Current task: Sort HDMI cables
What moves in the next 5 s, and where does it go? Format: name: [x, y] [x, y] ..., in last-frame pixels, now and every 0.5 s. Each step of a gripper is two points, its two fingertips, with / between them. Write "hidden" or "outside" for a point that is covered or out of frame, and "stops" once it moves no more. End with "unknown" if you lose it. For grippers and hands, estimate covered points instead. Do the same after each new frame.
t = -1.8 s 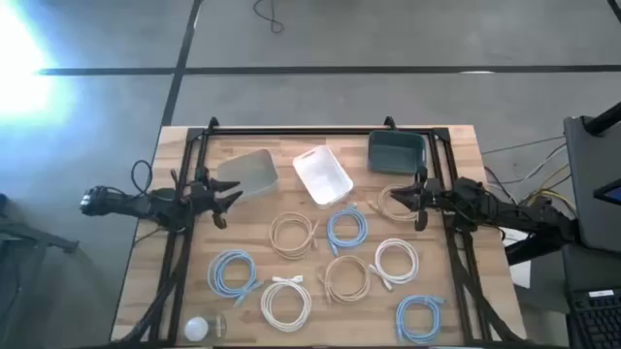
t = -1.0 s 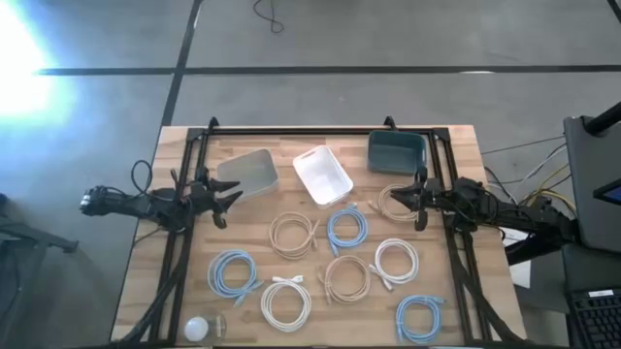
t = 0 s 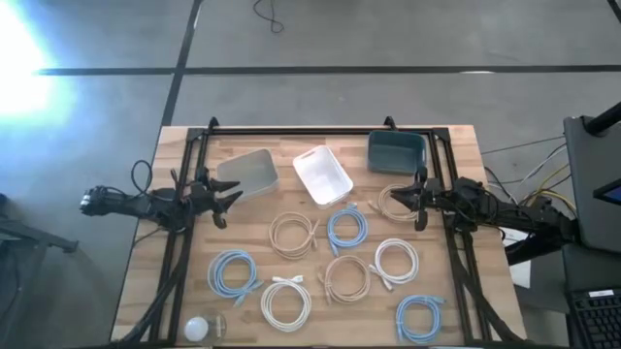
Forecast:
robot's right gripper: [390, 195]/[391, 193] [390, 195]/[391, 193] [390, 195]/[391, 193] [390, 195]/[391, 193] [390, 195]/[391, 193] [390, 195]/[391, 193] [390, 195]/[391, 193] [390, 195]/[391, 193] [390, 195]/[391, 193] [392, 191]/[393, 189] [406, 180]/[406, 178]

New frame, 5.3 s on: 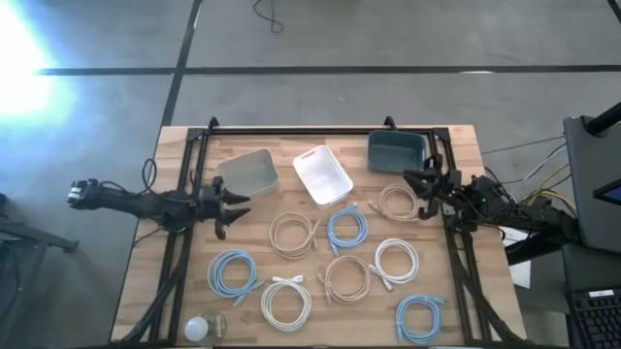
beige coiled cable: [293, 236] [293, 236] [293, 236] [292, 235] [279, 220] [256, 196] [239, 165] [244, 164] [245, 170] [247, 174] [247, 174]
robot's left gripper: [250, 200]/[252, 211] [265, 203]/[268, 217] [282, 240]/[280, 254] [285, 248]/[282, 261] [285, 252]/[285, 253] [274, 205]/[274, 207] [250, 177]/[251, 179] [257, 175]/[259, 177] [257, 173]/[262, 179] [260, 172]/[265, 179] [273, 165]/[277, 174]
robot's right gripper: [403, 174]/[403, 171] [377, 181]/[379, 173] [353, 181]/[355, 172] [345, 185]/[347, 175] [341, 182]/[343, 173] [342, 181]/[344, 171] [341, 181]/[344, 171] [341, 181]/[344, 171] [341, 181]/[344, 171] [343, 192]/[345, 183] [343, 239]/[343, 229]

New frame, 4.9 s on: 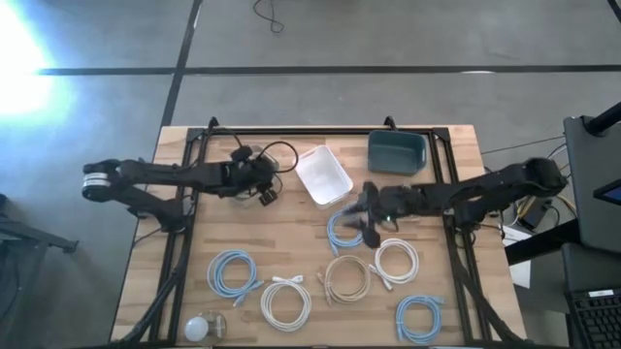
beige coiled cable: [345, 279] [345, 279] [345, 279] [346, 284] [330, 254] [316, 228] [308, 216] [303, 214] [294, 205] [282, 190] [270, 175]
robot's left gripper: [269, 166]/[274, 174] [279, 165]/[283, 175] [278, 168]/[281, 178] [274, 172]/[278, 182] [284, 185]/[286, 194] [291, 200]/[292, 209] [293, 210]/[292, 219] [294, 211]/[292, 220] [295, 212]/[294, 219] [293, 214]/[293, 214] [270, 191]/[270, 191]
robot's right gripper: [343, 227]/[343, 217] [351, 271]/[352, 261] [356, 270]/[359, 261] [353, 270]/[353, 268] [328, 245]/[328, 244] [314, 199]/[314, 199] [310, 195]/[310, 195] [306, 194]/[306, 193] [301, 195]/[301, 194] [303, 195]/[304, 189] [316, 193]/[317, 187]

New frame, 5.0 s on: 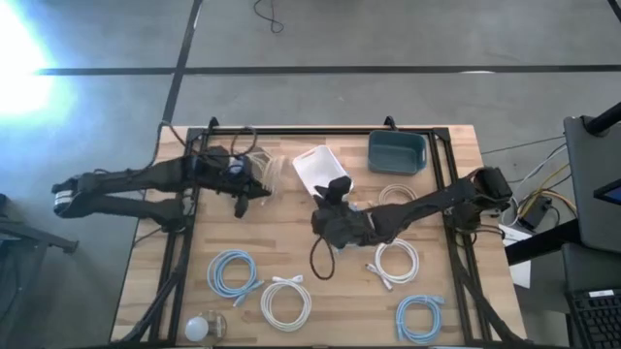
beige coiled cable: [270, 175] [256, 165] [252, 164] [248, 162] [248, 160] [248, 159] [250, 167] stops
robot's left gripper: [270, 191]/[270, 191] [252, 178]/[252, 179] [248, 172]/[248, 173] [246, 169]/[246, 169] [244, 165]/[245, 167] [241, 159]/[242, 163] [241, 164]/[242, 166] [242, 170]/[242, 171] [242, 167]/[243, 168] [237, 155]/[240, 157] [245, 154]/[245, 157]
robot's right gripper: [316, 193]/[317, 187] [343, 188]/[345, 184] [353, 190]/[355, 186] stops

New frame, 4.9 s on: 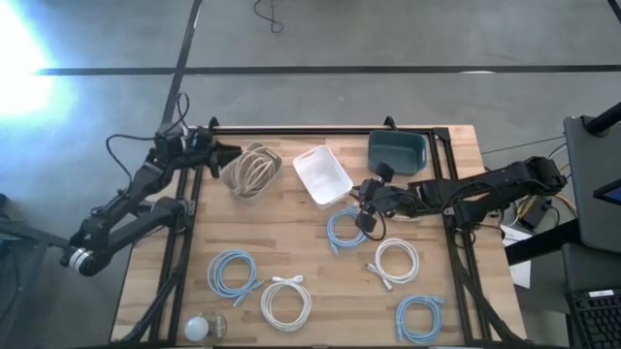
robot's left gripper: [240, 148]/[242, 151] [266, 188]/[266, 188] [261, 181]/[261, 181] [243, 170]/[243, 170] [245, 165]/[245, 165] [256, 161]/[256, 161] [277, 166]/[277, 166] [283, 163]/[287, 171] stops
robot's right gripper: [351, 194]/[352, 190] [348, 193]/[350, 188] [348, 193]/[349, 188] [348, 193]/[349, 188] [348, 192]/[350, 188] [355, 198]/[357, 194] [379, 211]/[382, 209] [386, 218]/[388, 215] [391, 216]/[393, 213] [389, 224]/[391, 219] [391, 223]/[395, 218]

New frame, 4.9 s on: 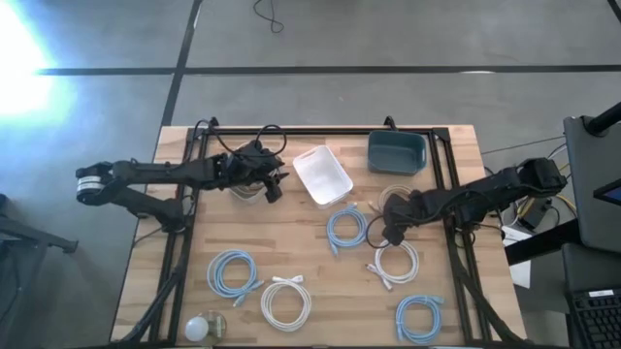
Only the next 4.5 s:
beige coiled cable: [397, 203] [382, 200] [357, 197] [325, 200] [319, 201] [318, 197] [315, 195] [305, 185] [275, 157] [255, 161]
robot's left gripper: [284, 163]/[289, 172] [284, 163]/[289, 172] [295, 189]/[295, 198] [302, 189]/[302, 198] [301, 200]/[300, 208] [302, 196]/[301, 205] [302, 188]/[303, 196] [296, 185]/[297, 186] [263, 155]/[264, 157] [244, 166]/[245, 168]
robot's right gripper: [392, 223]/[396, 217] [387, 221]/[387, 220] [347, 212]/[347, 210] [322, 221]/[322, 220] [321, 212]/[320, 211] [320, 209]/[320, 208] [315, 210]/[315, 208] [314, 214]/[313, 209] [315, 216]/[314, 209] [318, 217]/[318, 210]

